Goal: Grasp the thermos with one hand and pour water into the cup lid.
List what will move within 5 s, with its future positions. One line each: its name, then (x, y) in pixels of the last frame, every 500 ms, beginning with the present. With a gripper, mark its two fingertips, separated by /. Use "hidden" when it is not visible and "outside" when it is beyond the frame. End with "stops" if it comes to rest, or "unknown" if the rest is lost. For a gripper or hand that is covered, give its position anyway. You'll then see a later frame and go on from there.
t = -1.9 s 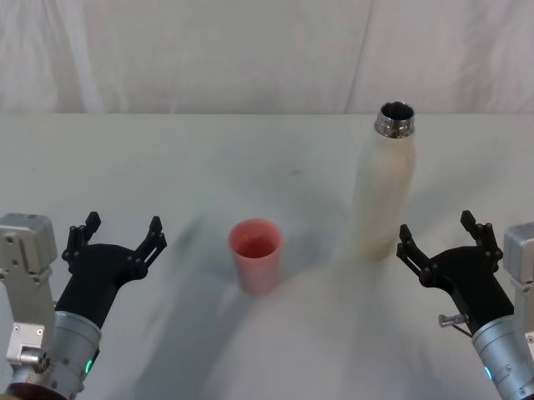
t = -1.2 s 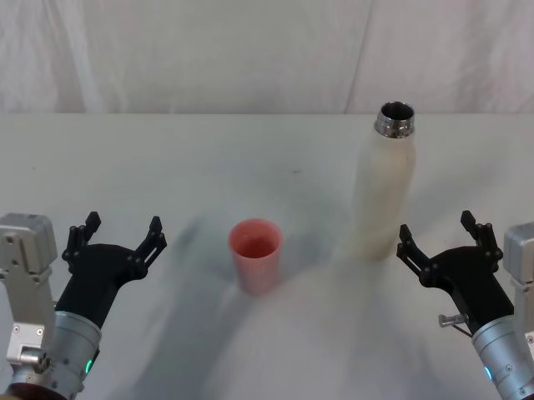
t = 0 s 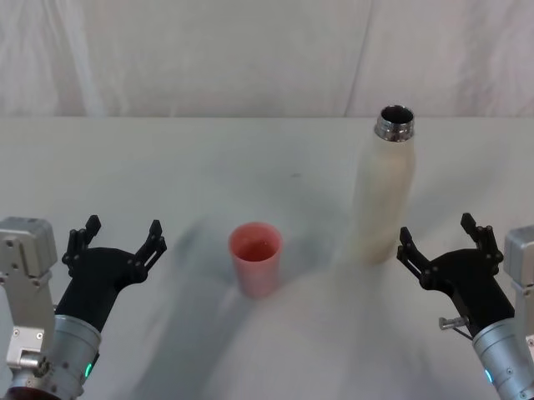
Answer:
cream thermos bottle: (383, 185) (383, 185) (383, 185) (383, 185) (382, 184) (379, 184) (380, 185) (383, 185) (385, 183) (373, 168) (357, 161)
robot's right gripper: (402, 223)/(461, 211) (386, 217)/(442, 205) (374, 207)/(429, 197) (366, 198)/(420, 188) (355, 190)/(408, 179) (351, 185)/(404, 174) (350, 185)/(403, 174) (349, 178)/(401, 166) (352, 175)/(401, 166) (335, 167)/(386, 147) (322, 169)/(370, 137)

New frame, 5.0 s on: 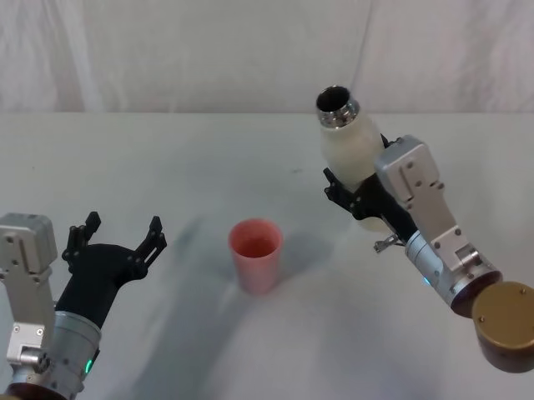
cream thermos bottle: (357, 161) (353, 170) (348, 180) (349, 188) (351, 190) (353, 186) (354, 182) (355, 178) stops
robot's right gripper: (322, 169)/(370, 137) (319, 181)/(360, 140) (316, 199)/(345, 154) (321, 204)/(342, 160) (324, 208)/(337, 164) (327, 205)/(337, 161) (331, 204)/(337, 161) (330, 203)/(334, 160) (332, 200)/(335, 157) stops

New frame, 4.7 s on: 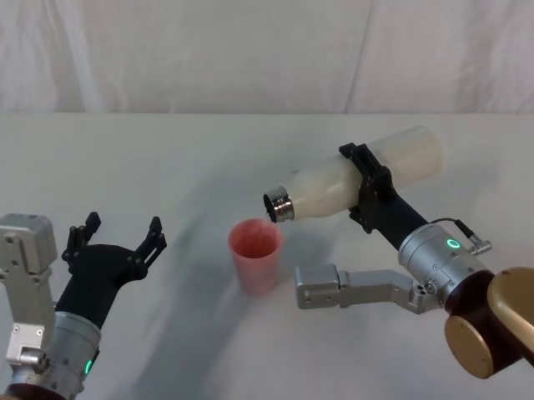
cream thermos bottle: (356, 174) (357, 175) (357, 176) (357, 175) (357, 175) (367, 172) (378, 165) (379, 167) (373, 169) (370, 171) (367, 172)
robot's right gripper: (332, 199)/(334, 156) (334, 198)/(335, 155) (334, 198)/(335, 155) (333, 198)/(337, 154) (329, 198)/(345, 150) (336, 190)/(367, 144) (344, 180)/(388, 141) (341, 173)/(390, 143) (335, 171)/(384, 147) (335, 166)/(383, 149) (330, 165)/(377, 149)

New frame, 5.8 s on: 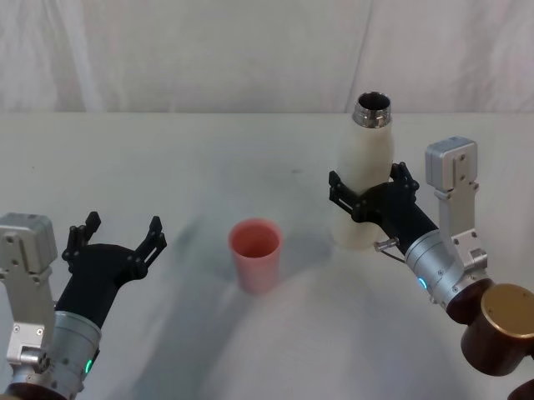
robot's right gripper: (330, 171)/(376, 156) (329, 170)/(378, 154) (330, 176)/(379, 159) (342, 181)/(392, 164) (354, 190)/(404, 174) (373, 198)/(427, 182) (390, 215)/(447, 201) (388, 227)/(443, 215) (375, 234)/(428, 220) (379, 231)/(433, 217) (379, 231)/(433, 217)

